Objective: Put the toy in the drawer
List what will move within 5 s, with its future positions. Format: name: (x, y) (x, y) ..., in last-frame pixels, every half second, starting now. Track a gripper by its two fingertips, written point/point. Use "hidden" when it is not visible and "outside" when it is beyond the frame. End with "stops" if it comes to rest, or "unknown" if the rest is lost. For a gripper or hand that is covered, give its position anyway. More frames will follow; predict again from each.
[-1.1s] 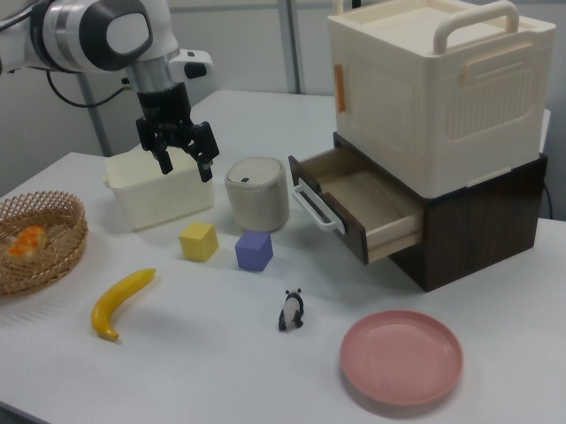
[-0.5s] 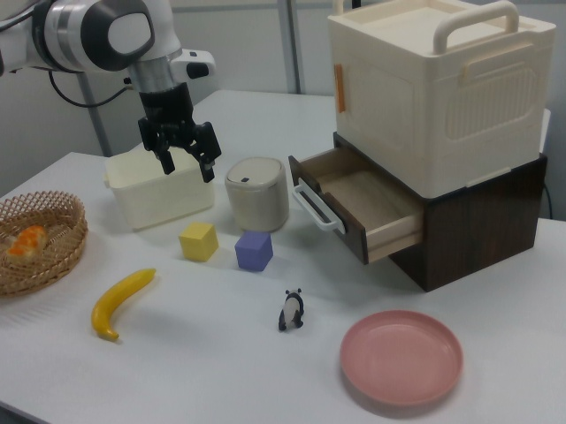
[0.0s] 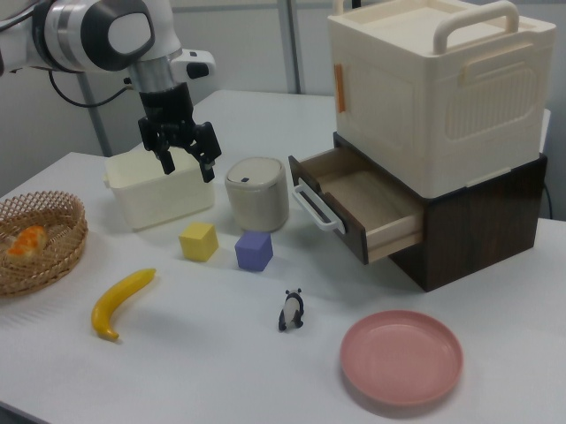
gripper: (209, 180)/(173, 173) (209, 180)/(173, 173) (207, 182)/(171, 175) (207, 182)/(171, 175) (211, 183)/(174, 176) (238, 191)/(195, 186) (265, 204)/(218, 200) (277, 235)/(229, 231) (301, 276)/(253, 275) (314, 302)/(270, 304) (311, 311)/(280, 312)

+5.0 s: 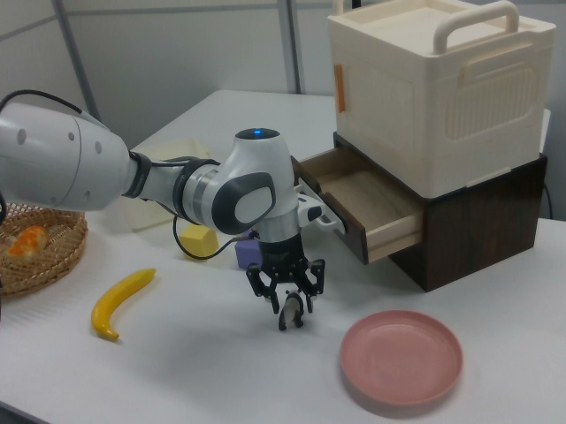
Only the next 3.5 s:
black and white toy panda: (291, 310) (286, 291) (280, 272) (279, 230) (291, 191) (324, 197) (358, 203) (382, 208)
gripper: (311, 310)/(280, 312) (305, 313)/(287, 313) (299, 297)/(280, 298) (282, 226)/(263, 228) (305, 175)/(286, 182) (352, 161)/(337, 173) (367, 150)/(335, 176) (320, 150)/(285, 163)

